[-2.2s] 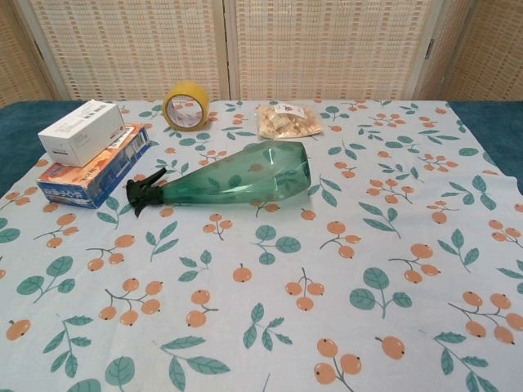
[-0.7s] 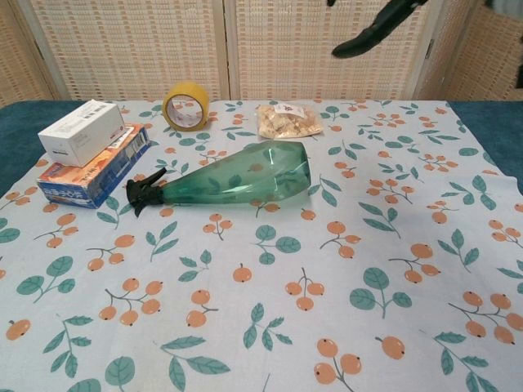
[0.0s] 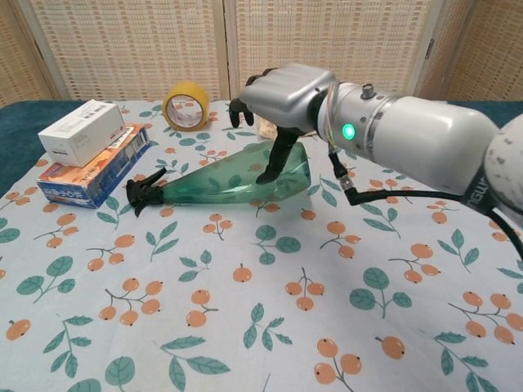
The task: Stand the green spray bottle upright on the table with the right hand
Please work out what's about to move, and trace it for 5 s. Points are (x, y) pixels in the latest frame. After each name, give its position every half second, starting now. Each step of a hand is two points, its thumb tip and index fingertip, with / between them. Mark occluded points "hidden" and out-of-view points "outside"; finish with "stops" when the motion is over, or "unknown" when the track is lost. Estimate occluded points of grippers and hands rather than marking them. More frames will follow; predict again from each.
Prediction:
green spray bottle: (232, 178) (232, 178) (232, 178) (232, 178) (232, 178) (233, 179) (228, 157) (269, 99) (326, 53) (379, 81) (360, 103)
right robot hand: (258, 181)/(235, 125) (233, 185)/(203, 114) (208, 192)/(181, 126) (201, 203)/(180, 145) (203, 211)/(187, 161) (202, 208)/(191, 164) (193, 183)/(185, 138) (259, 87)/(261, 65) (337, 6)/(351, 0) (375, 37)/(394, 10) (350, 72)/(367, 40)

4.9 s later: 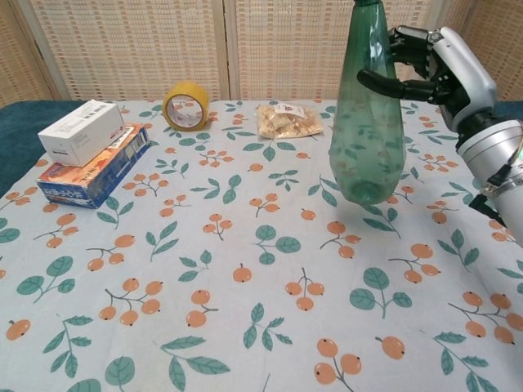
green spray bottle: (368, 106) (331, 91) (311, 103) (306, 132) (308, 143) (319, 147) (327, 147) (333, 146) (342, 144) (337, 144) (337, 144)
right robot hand: (359, 75)/(376, 42) (316, 60)/(331, 29) (294, 71)/(310, 42) (287, 106)/(302, 77) (290, 127)/(304, 92) (306, 135)/(321, 96) (317, 142)/(334, 98) (323, 161)/(345, 88) (346, 178)/(360, 100) (446, 171)/(426, 74) outside

